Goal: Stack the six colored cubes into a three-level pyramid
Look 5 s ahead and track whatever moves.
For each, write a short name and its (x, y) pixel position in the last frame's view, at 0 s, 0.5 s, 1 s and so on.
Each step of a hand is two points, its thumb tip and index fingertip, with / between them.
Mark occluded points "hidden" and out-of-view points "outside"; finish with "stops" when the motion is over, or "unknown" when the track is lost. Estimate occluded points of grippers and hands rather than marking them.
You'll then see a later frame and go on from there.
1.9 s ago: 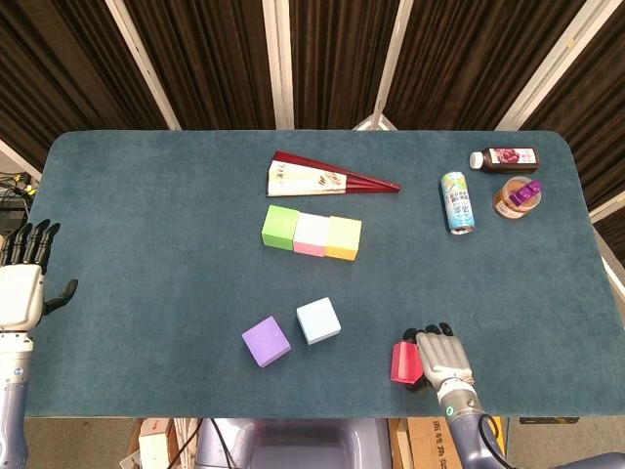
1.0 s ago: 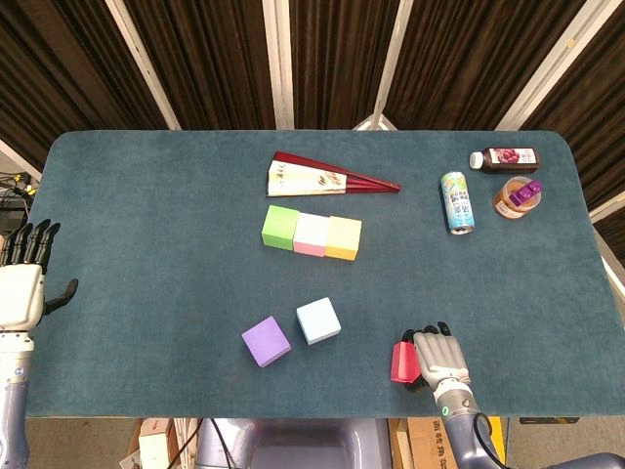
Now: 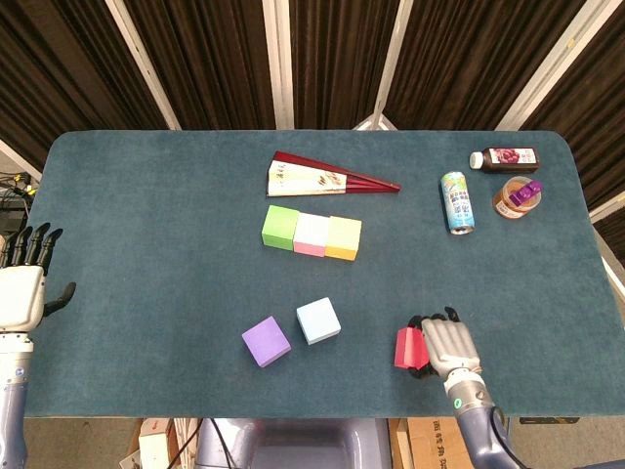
red cube: (412, 349) (413, 289) (377, 245) (339, 234) (329, 224) stops
left robot hand: (73, 283)/(61, 230) (71, 296)/(61, 241) (68, 298)/(57, 242) (70, 297)/(60, 241) (76, 295)/(67, 241) (76, 294)/(66, 240) (71, 293)/(60, 238) (71, 292)/(60, 237) (71, 292)/(59, 237) stops
right robot hand: (410, 371)/(410, 324) (410, 312)/(410, 264) (371, 268)/(367, 218) (332, 251)/(330, 202) (322, 241)/(320, 196) stops

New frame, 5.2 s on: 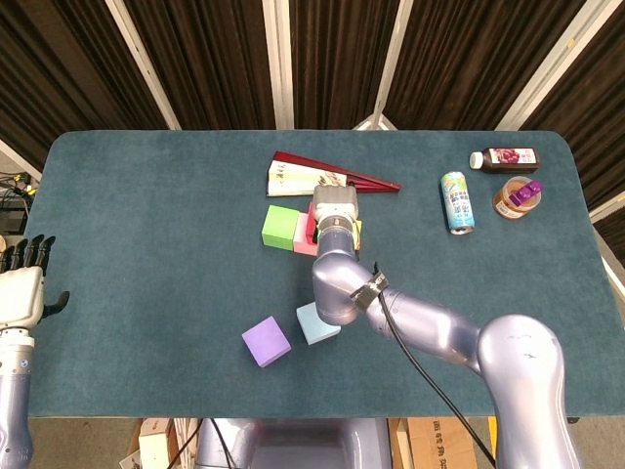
right robot hand: (316, 240)/(315, 199) (311, 239)/(311, 198) (313, 237)/(313, 196) (314, 238)/(314, 197) (314, 238)/(314, 197) (315, 237)/(314, 197) (314, 238)/(314, 197) (313, 240)/(313, 197) (310, 241)/(311, 189) (334, 224)/(337, 164) (364, 203)/(369, 136)

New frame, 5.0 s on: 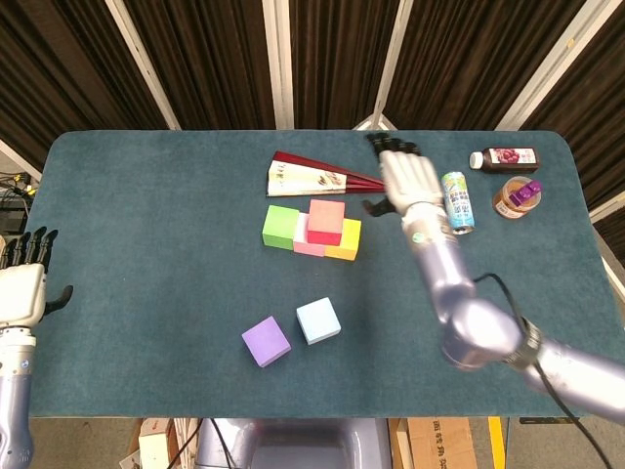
left robot hand: (70, 286)/(56, 231) (80, 287)/(67, 230) (94, 292)/(82, 233) (113, 295)/(112, 235) (147, 297)/(166, 238) (194, 309)/(234, 255) (215, 336)/(263, 289) (227, 351)/(277, 308) (237, 360)/(286, 323) (245, 359)/(289, 327) (248, 357)/(290, 328)
right robot hand: (364, 203)/(369, 136) (440, 238)/(451, 173) (485, 278)/(500, 218) (491, 301)/(505, 245) (488, 308)/(502, 253) (493, 310)/(508, 256) (495, 308)/(513, 255) (497, 308)/(517, 255) stops

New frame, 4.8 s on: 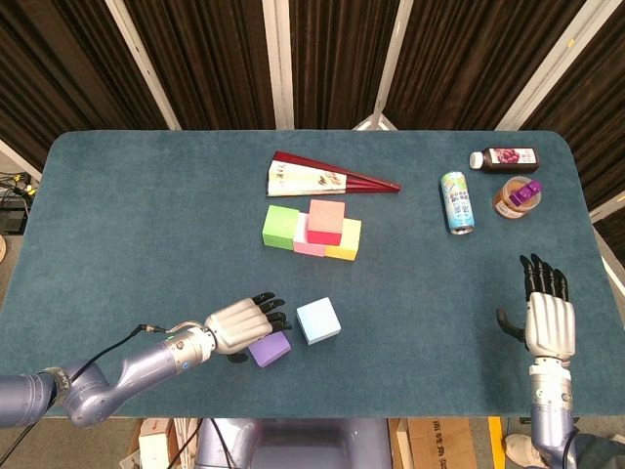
purple cube: (266, 341) (266, 341) (267, 339) (262, 330) (237, 297) (236, 250) (250, 221) (257, 207) (270, 211) (279, 214) (285, 214)
left robot hand: (247, 358)/(291, 327) (250, 355)/(289, 329) (252, 351)/(288, 326) (248, 342)/(282, 315) (222, 310)/(252, 278) (223, 266)/(249, 228) (241, 237)/(260, 198) (249, 226)/(264, 184) (262, 231)/(275, 187) (272, 233)/(283, 189) (278, 232)/(289, 187)
right robot hand: (499, 310)/(522, 257) (498, 310)/(522, 256) (499, 309)/(524, 256) (502, 308)/(526, 256) (501, 308)/(527, 256) (501, 308)/(526, 255) (503, 306)/(528, 255) (506, 305)/(532, 254) stops

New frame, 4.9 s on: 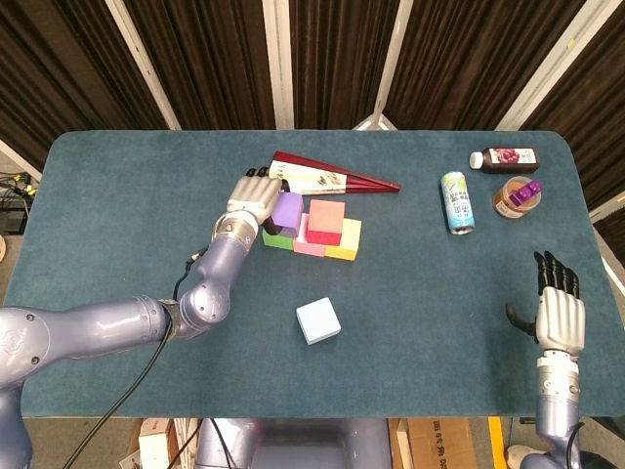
purple cube: (284, 214) (287, 212) (290, 214) (292, 215) stops
left robot hand: (277, 233)/(288, 188) (282, 230)/(293, 186) (284, 230)/(294, 187) (285, 232)/(295, 188) (286, 233)/(297, 190) (288, 234)/(298, 191) (289, 234)/(301, 191) (290, 234)/(302, 191) (288, 235)/(301, 191) (288, 235)/(302, 188) (288, 232)/(304, 178)

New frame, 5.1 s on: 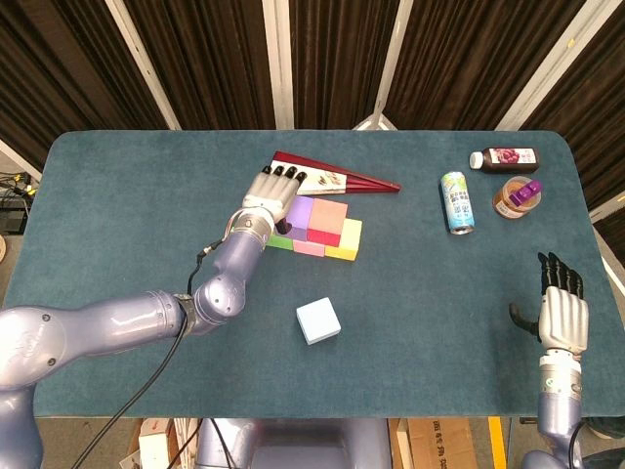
left robot hand: (288, 231)/(305, 175) (267, 203)/(290, 143) (144, 235)/(147, 173) (89, 270)/(79, 211) (76, 288)/(63, 232) (73, 284)/(56, 230) (66, 279)/(46, 226) stops
right robot hand: (512, 304)/(540, 254) (506, 306)/(530, 255) (481, 316)/(485, 257) (448, 338)/(432, 278) (408, 356)/(381, 299) (368, 351)/(336, 297) (336, 345)/(300, 293) (330, 343)/(296, 296) (323, 341)/(295, 298) (322, 338)/(300, 300) (323, 337)/(302, 298)

